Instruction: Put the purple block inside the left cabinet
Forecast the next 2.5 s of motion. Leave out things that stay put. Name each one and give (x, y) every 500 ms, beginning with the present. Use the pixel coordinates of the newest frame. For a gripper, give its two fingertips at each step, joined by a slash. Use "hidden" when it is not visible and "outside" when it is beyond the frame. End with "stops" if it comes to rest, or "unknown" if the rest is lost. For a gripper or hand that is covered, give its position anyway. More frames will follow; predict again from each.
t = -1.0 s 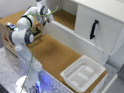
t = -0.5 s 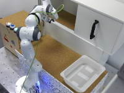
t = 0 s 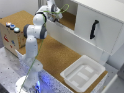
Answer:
purple block: (57, 20) (58, 20) (60, 19) stops
gripper: (58, 18)/(57, 17) (60, 18)/(58, 17) (60, 17)/(58, 16) (60, 17)/(56, 15) (56, 19)/(52, 16) (48, 22)/(43, 20)

